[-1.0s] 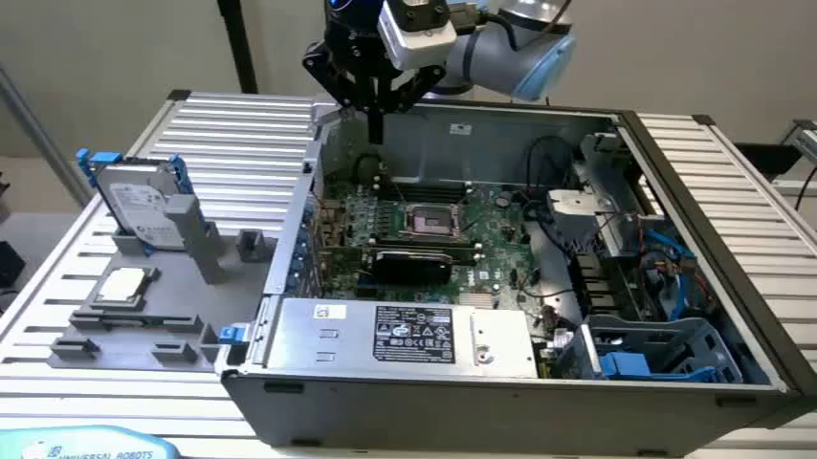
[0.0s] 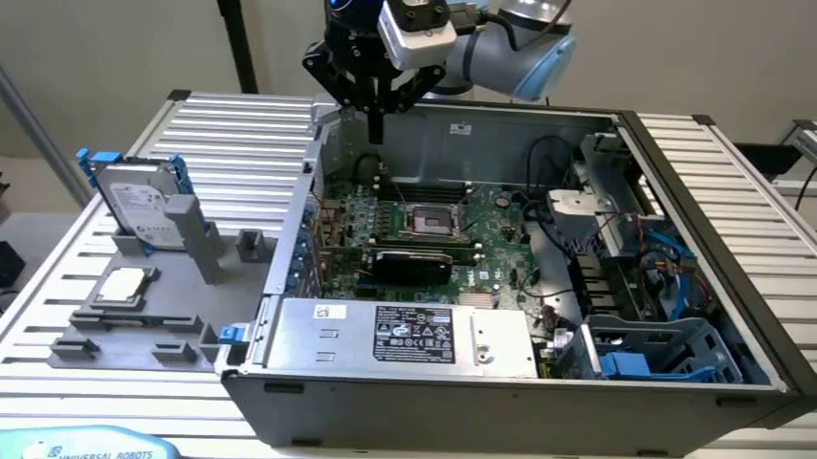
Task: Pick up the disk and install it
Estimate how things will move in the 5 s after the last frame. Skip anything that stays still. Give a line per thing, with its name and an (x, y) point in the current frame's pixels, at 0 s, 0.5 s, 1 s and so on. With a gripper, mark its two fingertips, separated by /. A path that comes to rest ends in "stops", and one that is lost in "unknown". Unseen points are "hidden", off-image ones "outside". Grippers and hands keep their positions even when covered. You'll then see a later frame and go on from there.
gripper: (379, 141)/(379, 141) (377, 141)/(377, 141) (357, 141)/(357, 141) (336, 140)/(335, 140) (314, 140)/(313, 140) (289, 140)/(288, 140) (267, 140)/(266, 140) (245, 139)/(244, 139) (223, 139)/(223, 139) (202, 139)/(201, 139) (181, 138)/(180, 138)

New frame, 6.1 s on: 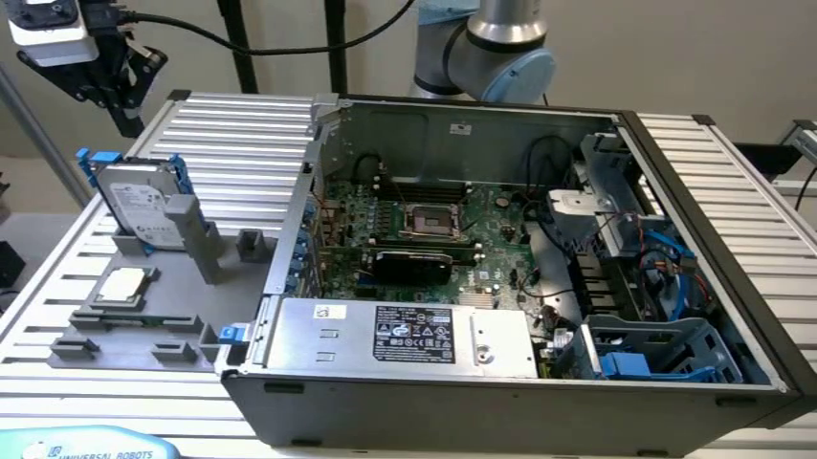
gripper: (138, 135)/(138, 135) (124, 134)/(123, 134) (115, 133)/(114, 133) (108, 133)/(108, 133) (102, 132)/(101, 132) (96, 132)/(96, 132) stops

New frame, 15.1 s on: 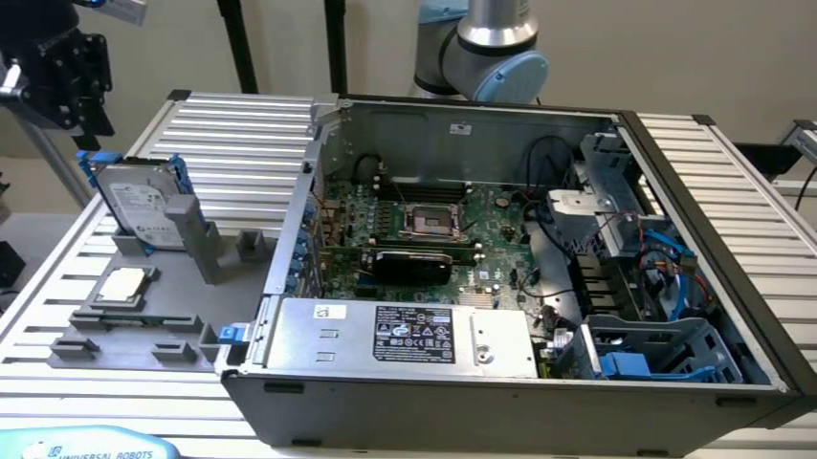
gripper: (106, 138)/(96, 149) (110, 133)/(92, 153) (114, 136)/(93, 159) (117, 142)/(97, 165) (120, 148)/(101, 171) (123, 154)/(104, 177) (125, 160)/(107, 183) (128, 165)/(110, 188) (131, 170)/(114, 194) stops

